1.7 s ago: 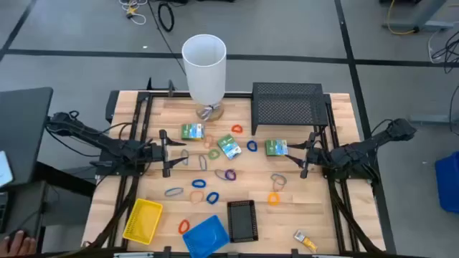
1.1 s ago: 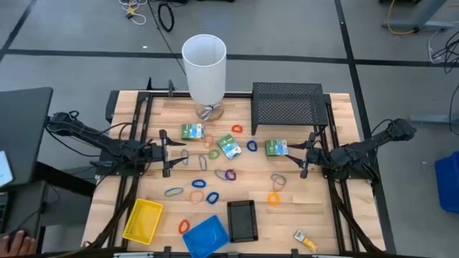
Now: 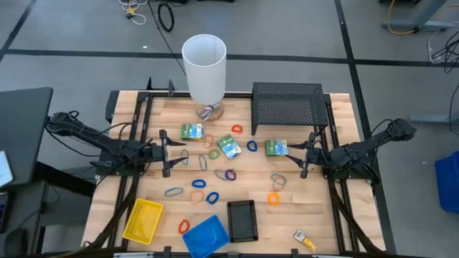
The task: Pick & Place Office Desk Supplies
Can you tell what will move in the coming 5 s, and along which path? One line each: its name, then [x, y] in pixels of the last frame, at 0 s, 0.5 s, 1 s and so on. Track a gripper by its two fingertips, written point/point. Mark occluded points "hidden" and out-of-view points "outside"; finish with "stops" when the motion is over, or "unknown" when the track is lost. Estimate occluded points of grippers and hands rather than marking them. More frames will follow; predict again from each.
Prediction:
robot's left gripper: [187, 145]/[188, 157] [187, 145]/[188, 157] [187, 145]/[188, 157] [187, 145]/[188, 157] [187, 145]/[188, 157] [187, 145]/[188, 157] [185, 141]/[186, 154] [185, 140]/[186, 152] [191, 146]/[191, 159] [194, 149]/[195, 161] [196, 151]/[196, 164]
robot's right gripper: [285, 155]/[287, 146] [285, 155]/[287, 146] [285, 155]/[287, 146] [285, 155]/[287, 146] [285, 155]/[287, 146] [285, 155]/[287, 146] [287, 151]/[288, 143] [285, 155]/[286, 146] [271, 154]/[273, 146] [248, 157]/[247, 148] [245, 171]/[245, 162]

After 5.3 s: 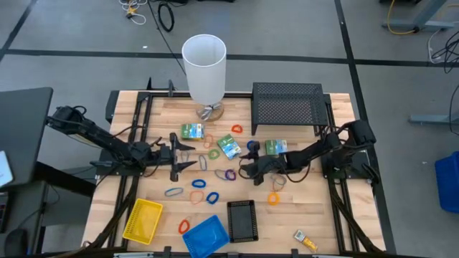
green and blue staple box: [229, 147] [229, 147] [229, 147] [229, 147] [229, 147] [229, 146] [229, 144] [230, 147] [235, 154] [248, 161] [252, 163]
purple hair tie: [230, 175] [230, 175] [230, 175] [230, 175] [230, 175] [230, 175] [230, 175] [230, 175] [232, 179] [236, 190] [237, 192]
robot's right gripper: [241, 165]/[240, 157] [244, 155]/[243, 148] [239, 154]/[238, 147] [243, 158]/[241, 151] [242, 156]/[240, 149] [240, 153]/[239, 148] [240, 150]/[240, 149] [238, 152]/[238, 152] [239, 158]/[239, 158] [242, 157]/[242, 157] [242, 156]/[241, 154]

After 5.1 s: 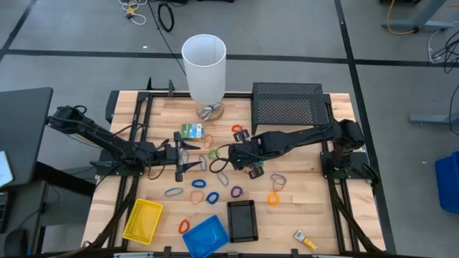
green and blue staple box: [252, 163] [252, 163] [250, 163] [252, 163] [252, 163] [253, 163] [254, 164] [254, 175] [246, 196] [241, 202] [241, 204]
robot's right gripper: [241, 156]/[240, 153] [258, 169]/[255, 157] [253, 172]/[251, 161] [256, 168]/[254, 156] [256, 170]/[254, 158] [258, 169]/[256, 159] [256, 168]/[256, 166] [255, 174]/[255, 171] [249, 198]/[248, 195] [245, 203]/[245, 200] [246, 205]/[245, 202]

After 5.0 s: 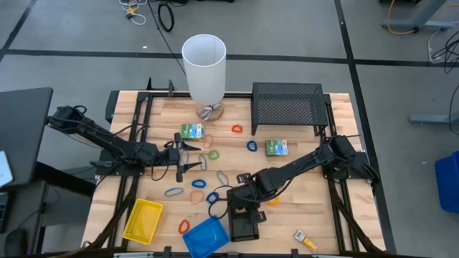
green and blue staple box: [276, 148] [276, 148] [276, 148] [276, 148] [276, 148] hidden hidden [269, 158] stops
robot's right gripper: [246, 205]/[245, 202] [244, 207]/[242, 198] [244, 204]/[241, 194] [258, 172]/[256, 162] [277, 154]/[276, 148] [275, 153]/[275, 153] [274, 154]/[274, 154] [258, 167]/[258, 167] [263, 159]/[263, 159] [271, 170]/[270, 167] [270, 170]/[270, 160]

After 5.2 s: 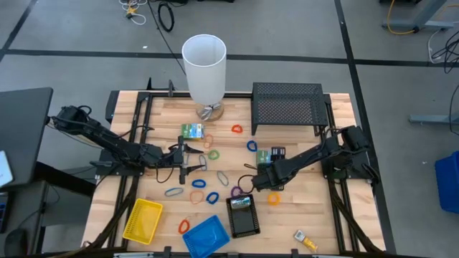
green and blue staple box: [268, 158] [267, 156] [267, 154] [265, 154] [261, 160] [256, 173] [253, 190] [245, 206] [249, 206] [249, 211] [247, 210]
robot's right gripper: [276, 169]/[277, 159] [275, 165]/[276, 161] [279, 160]/[279, 160] [280, 155]/[280, 155] [274, 158]/[274, 158] [271, 165]/[271, 165] [265, 183]/[265, 183] [257, 198]/[257, 198] [260, 198]/[260, 198] [259, 202]/[259, 202] [253, 201]/[253, 201]

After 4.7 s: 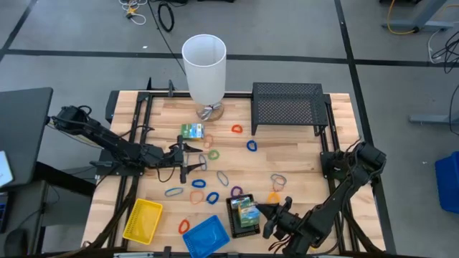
robot's right gripper: [257, 205]/[257, 205] [253, 199]/[253, 199] [253, 198]/[251, 200] [251, 200]/[248, 202] [245, 207]/[245, 207] [245, 226]/[244, 226] [252, 221]/[252, 221] [256, 218]/[256, 218] [252, 215]/[252, 215] [247, 212]/[247, 212] [245, 214]/[245, 214]

